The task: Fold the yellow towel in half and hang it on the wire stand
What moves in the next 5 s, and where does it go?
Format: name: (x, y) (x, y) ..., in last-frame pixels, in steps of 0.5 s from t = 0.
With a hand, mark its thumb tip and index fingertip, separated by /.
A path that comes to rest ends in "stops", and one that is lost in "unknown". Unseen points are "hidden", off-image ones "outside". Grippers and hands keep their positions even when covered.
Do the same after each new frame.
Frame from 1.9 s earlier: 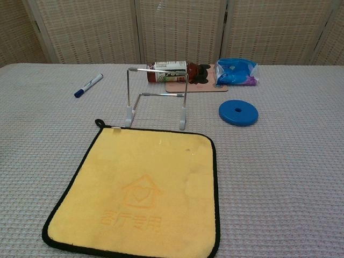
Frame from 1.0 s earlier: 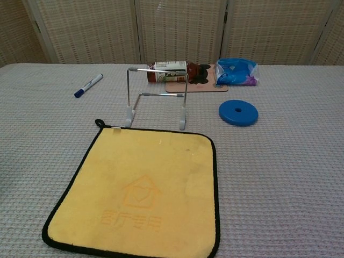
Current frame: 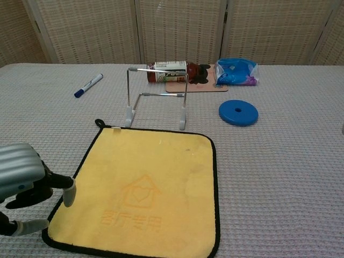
yellow towel with dark grey back: (141, 191) (141, 191) (141, 191) (142, 191) (143, 190) (143, 189) (144, 189) (144, 189) (143, 189) (143, 189) (143, 183)
left robot hand: (47, 223)/(68, 205) (44, 240)/(66, 216) (47, 248)/(68, 224) (59, 244)/(75, 221) (66, 233)/(73, 218) (66, 226)/(70, 218) (68, 224)/(71, 217) (68, 223)/(71, 215) (67, 224)/(71, 216) (66, 224)/(70, 216) (66, 213)/(70, 204)
right robot hand: outside (343, 169)/(342, 138) (343, 169)/(342, 138) outside outside (343, 169)/(339, 137) (325, 218)/(285, 182) (257, 257)/(218, 232) (222, 256)/(198, 238) (205, 252)/(193, 240) (200, 235)/(198, 226)

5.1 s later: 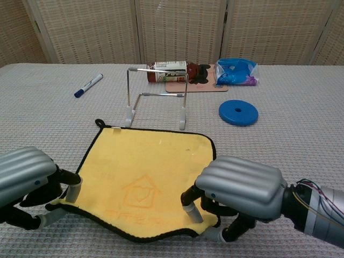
yellow towel with dark grey back: (143, 182) (147, 166) (148, 161) (150, 158) (150, 154) (151, 151) (151, 150) stops
left robot hand: (66, 210)/(70, 202) (84, 170)/(86, 162) (93, 150)/(94, 142) (100, 138)/(102, 131) (104, 131)/(108, 124) (104, 125)/(115, 113) (96, 118)/(115, 97) (82, 111)/(101, 87) (64, 103)/(84, 77) (51, 101)/(71, 73) (44, 100)/(64, 72)
right robot hand: (200, 231)/(199, 222) (206, 184)/(206, 174) (204, 164)/(205, 155) (203, 154)/(203, 145) (202, 147)/(202, 138) (201, 141)/(201, 134) (200, 138)/(196, 124) (201, 134)/(184, 106) (216, 144)/(196, 118) (226, 155)/(209, 135) (220, 157)/(204, 140)

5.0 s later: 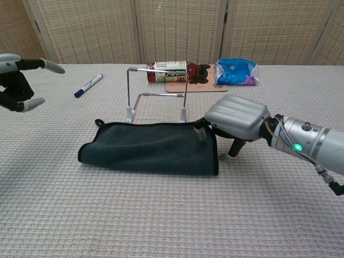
yellow towel with dark grey back: (152, 148) (152, 148) (148, 146) (141, 125) (150, 88) (160, 70) (154, 61) (156, 68) (156, 70) (155, 81) (153, 91)
left robot hand: (44, 100)/(64, 72) (40, 99)/(59, 71) (35, 93)/(53, 65) (17, 82)/(36, 51) (11, 88)/(32, 56) (6, 91)/(27, 58) (0, 98)/(19, 66) (0, 104)/(15, 73) (0, 106)/(15, 74) (0, 107)/(13, 75) (0, 101)/(10, 69)
right robot hand: (220, 157)/(203, 140) (215, 155)/(201, 143) (208, 143)/(197, 131) (190, 96)/(180, 83) (180, 38)/(166, 20) (175, 9)/(160, 0) (172, 6)/(156, 0) (175, 22)/(160, 0) (174, 27)/(160, 6) (176, 37)/(155, 7) (183, 34)/(159, 0)

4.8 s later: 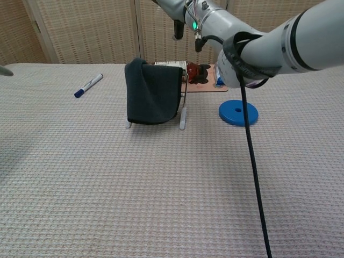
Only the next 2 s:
left robot hand: (0, 106)/(12, 74) (0, 95)/(8, 62) (0, 89)/(6, 55) outside outside
right robot hand: (176, 39)/(149, 0) (190, 27)/(169, 0) (248, 24)/(232, 0) (323, 29)/(309, 0) outside

